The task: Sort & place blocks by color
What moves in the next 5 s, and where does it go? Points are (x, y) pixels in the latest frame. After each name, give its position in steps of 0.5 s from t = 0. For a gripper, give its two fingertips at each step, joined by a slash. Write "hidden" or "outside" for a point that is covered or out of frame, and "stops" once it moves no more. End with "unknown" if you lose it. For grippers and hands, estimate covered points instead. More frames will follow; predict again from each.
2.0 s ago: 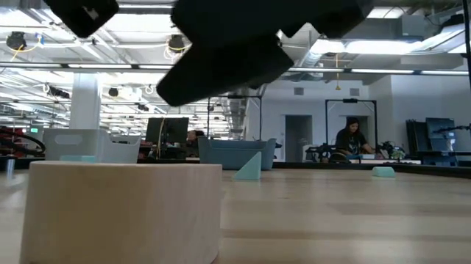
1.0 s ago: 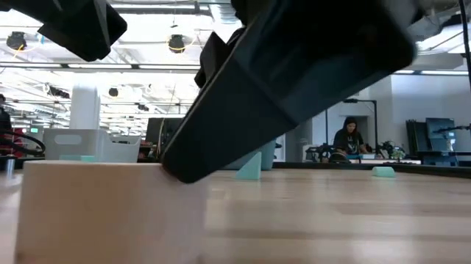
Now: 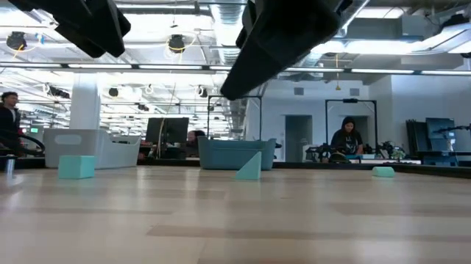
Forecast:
robot's left gripper: (121, 53)/(93, 29) (131, 29)/(115, 3) (74, 23)/outside outside outside outside outside outside outside outside outside
robot's right gripper: (227, 98)/(226, 98) (186, 5)/(185, 15) outside outside outside outside outside outside outside outside outside

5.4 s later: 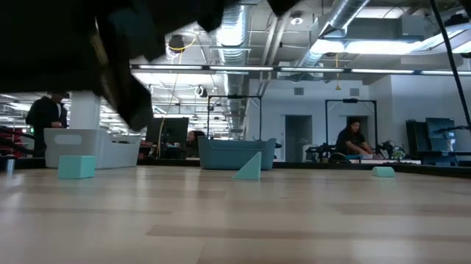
natural wooden block: hidden hidden hidden (44, 191) (55, 189) (62, 188) (62, 188) (63, 188) (65, 189) (120, 179) (186, 125)
robot's left gripper: outside outside outside outside (129, 50)/(127, 49) (111, 34)/(107, 20) (89, 91)/(80, 66) (89, 93)/(80, 69) (109, 90)/(109, 71) (122, 100)/(128, 83) (156, 77)/(168, 64)
robot's right gripper: outside outside outside outside (263, 23)/(270, 27) (157, 26)/(187, 63) (121, 7)/(136, 43) (110, 50)/(106, 62) (84, 189)/(57, 173) (135, 196)/(127, 192) (187, 115)/(185, 117)

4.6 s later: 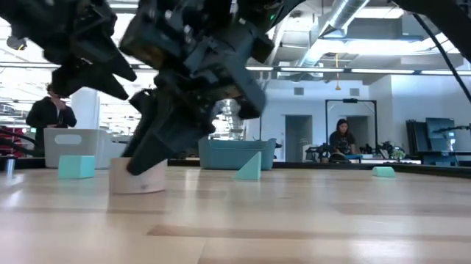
natural wooden block: (138, 175) (198, 113) (235, 128) hidden hidden hidden hidden hidden hidden hidden hidden
teal half-round block: (383, 172) (383, 172) (383, 172) (383, 172) (383, 172) (383, 172) (383, 172) (383, 172) (385, 171) (389, 169) (366, 150)
robot's left gripper: (129, 97)/(136, 81) (158, 79)/(169, 67) (171, 91)/(180, 83) (170, 98)/(178, 92) (172, 96)/(181, 89) (172, 96)/(181, 88) (182, 84)/(188, 78) (175, 91)/(181, 89) (175, 91)/(180, 90) (171, 96)/(176, 95) (169, 99)/(174, 96)
robot's right gripper: (152, 189)/(146, 187) (192, 108)/(191, 109) (227, 123)/(228, 124) (240, 133)/(245, 136) (249, 99)/(252, 104) (291, 103)/(295, 108) (338, 132)/(345, 136) (364, 156)/(385, 158) (370, 161)/(396, 162) (371, 174)/(396, 176) (349, 165)/(355, 167)

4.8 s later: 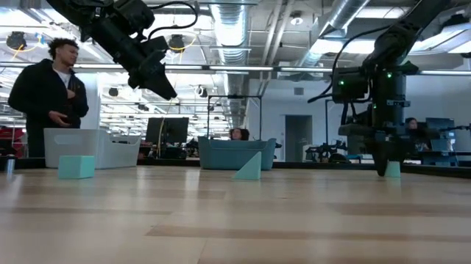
teal half-round block: (391, 169) (329, 121) (268, 73) (247, 53) (227, 34) (222, 29) stops
robot's left gripper: (170, 98)/(175, 96) (176, 94)/(181, 88) (208, 41)/(208, 31) (213, 15)/outside (215, 10)/outside (213, 19)/(213, 1) (213, 22)/(212, 6) (223, 30)/(228, 22) (230, 34)/(234, 31) (230, 28)/(234, 26) (230, 34)/(232, 33)
robot's right gripper: (380, 179)/(391, 179) (279, 114)/(283, 119) (258, 67)/(260, 73) (248, 33)/(249, 40) (218, 29)/(218, 37) (216, 24)/(216, 32) stops

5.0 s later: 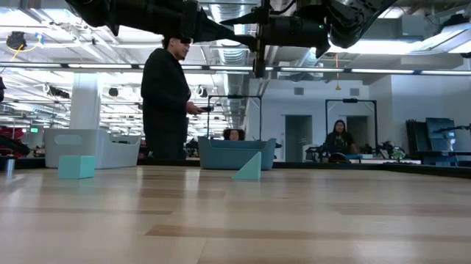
teal half-round block: (224, 30) hidden hidden hidden (174, 45) (44, 21) hidden hidden hidden hidden hidden
teal triangular block: (250, 169) (250, 169) (250, 169) (250, 169) (250, 169) (250, 169) (250, 169) (249, 169) (249, 169) (239, 159) (212, 113)
robot's left gripper: (230, 34)/(232, 33) (229, 34)/(232, 33) (228, 37)/(231, 36) (223, 43)/(227, 42) (188, 52)/(189, 47) (53, 41)/(33, 12) outside outside outside (81, 54)/(78, 23) (131, 83)/(139, 56)
robot's right gripper: (219, 23)/(219, 32) (221, 28)/(221, 44) (223, 41)/(227, 65) (236, 44)/(242, 67) (252, 64)/(262, 84) (245, 87)/(256, 107) (247, 141)/(260, 160) (254, 153)/(262, 157) (249, 176)/(255, 173) (244, 170)/(248, 169) (216, 125)/(219, 124)

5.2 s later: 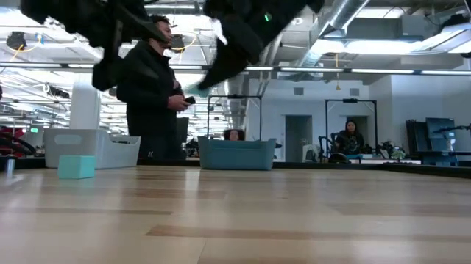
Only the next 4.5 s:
teal triangular block: (199, 87) (189, 62) (178, 37) (175, 21) (175, 18) (137, 60) (70, 53) hidden hidden hidden
robot's left gripper: (158, 77)/(166, 45) (179, 64)/(185, 31) (184, 48)/(187, 19) (189, 27)/(189, 9) (188, 26)/(188, 11) (147, 75)/(149, 66) (90, 60)/(89, 49) outside outside outside
robot's right gripper: (202, 93)/(204, 93) (186, 52)/(190, 52) (180, 35)/(186, 34) (179, 25)/(184, 23) (178, 25)/(185, 25) (205, 16)/(215, 22) (202, 55)/(211, 63) (188, 91)/(199, 102) (144, 121)/(156, 131) (85, 146)/(105, 148)

